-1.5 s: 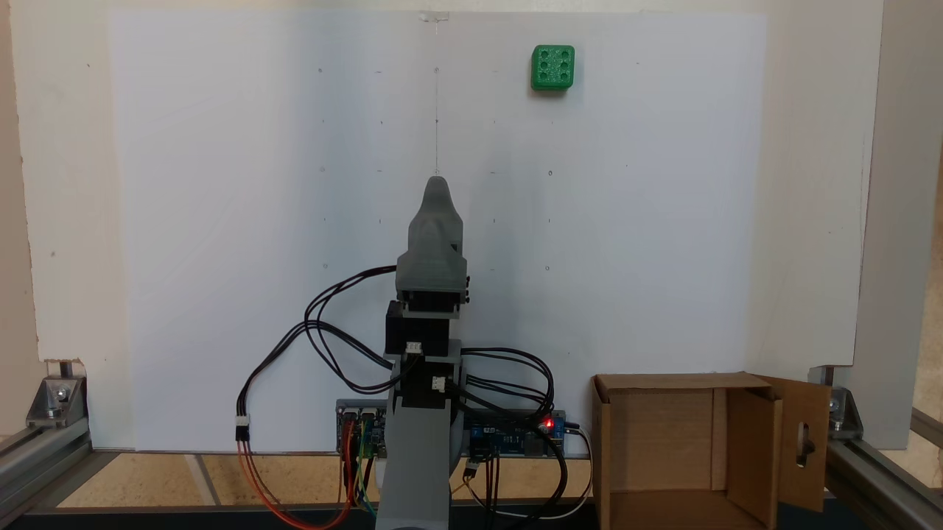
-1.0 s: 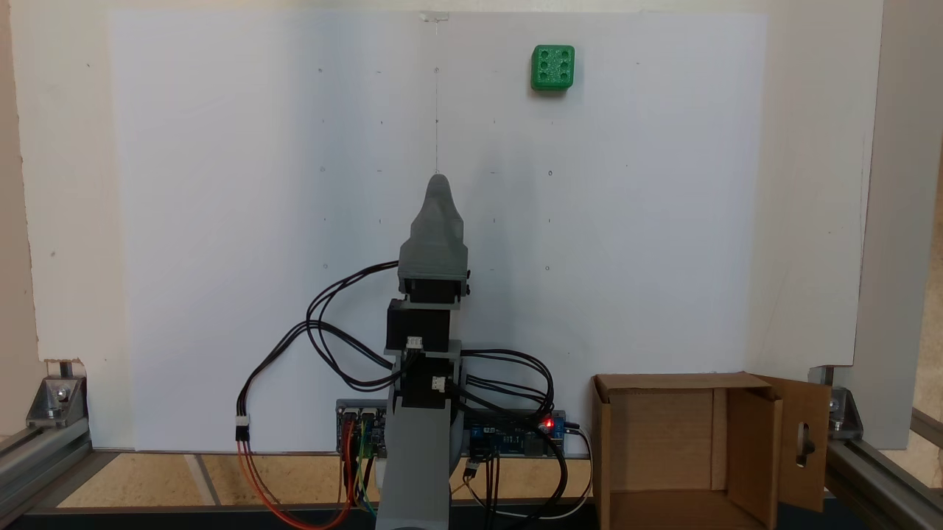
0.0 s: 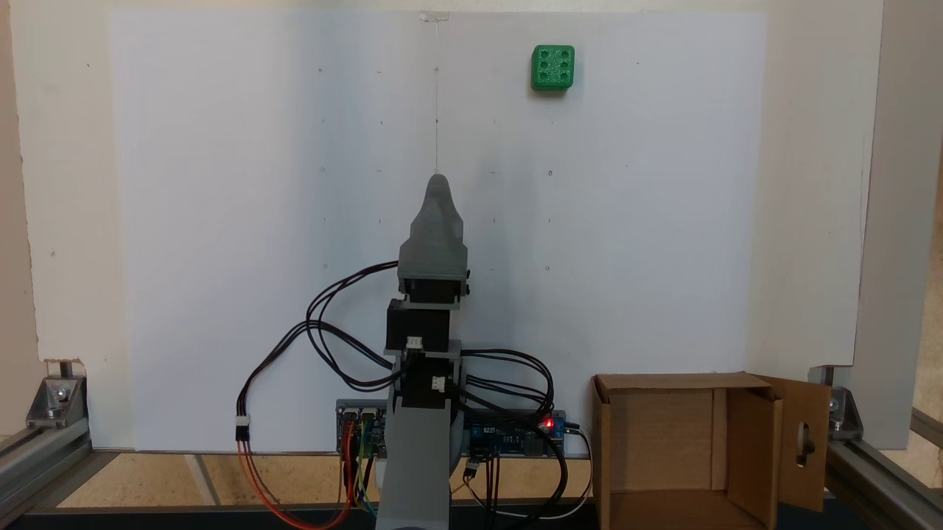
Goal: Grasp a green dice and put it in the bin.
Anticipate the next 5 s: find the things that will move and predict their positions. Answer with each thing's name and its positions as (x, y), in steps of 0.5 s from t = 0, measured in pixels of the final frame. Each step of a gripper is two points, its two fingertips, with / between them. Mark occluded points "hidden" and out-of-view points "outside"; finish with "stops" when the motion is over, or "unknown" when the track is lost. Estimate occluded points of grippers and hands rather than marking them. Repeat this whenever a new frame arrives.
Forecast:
gripper: (429, 208)/(433, 194) (429, 208)/(433, 194) (418, 194)/(422, 187) (451, 122)/(450, 149) (529, 85)/(506, 147) (556, 58)/(535, 135) (578, 33)/(565, 110) (567, 25)/(557, 99) (549, 21)/(543, 94) (553, 8)/(547, 80) outside/(550, 70)

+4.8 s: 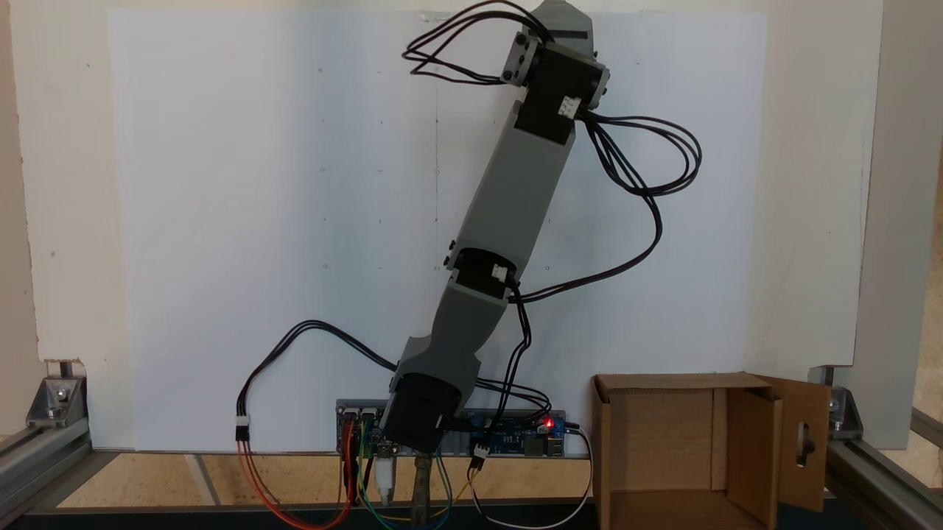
gripper: outside/(551, 68) outside/(551, 71) (556, 4)/(550, 73) (565, 3)/(558, 70) (564, 7)/(557, 71) (565, 3)/(558, 68) (563, 13)/(557, 71) (565, 37)/(561, 72) (552, 47)/(549, 80) (496, 126)/(497, 161) (687, 288)/(660, 311)

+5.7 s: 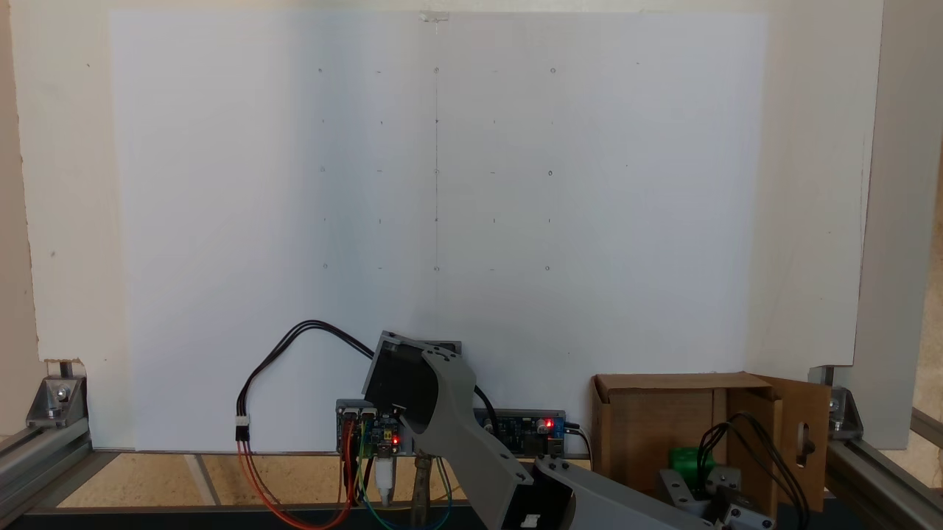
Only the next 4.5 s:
gripper: (737, 482)/(704, 481) (739, 484)/(707, 478) (802, 485)/(730, 470) (716, 207)/(650, 240) (423, 124)/(425, 169) (422, 114)/(425, 142) (430, 161)/(433, 181) (425, 206)/(428, 191) (419, 258)/(423, 216) (419, 258)/(424, 216)

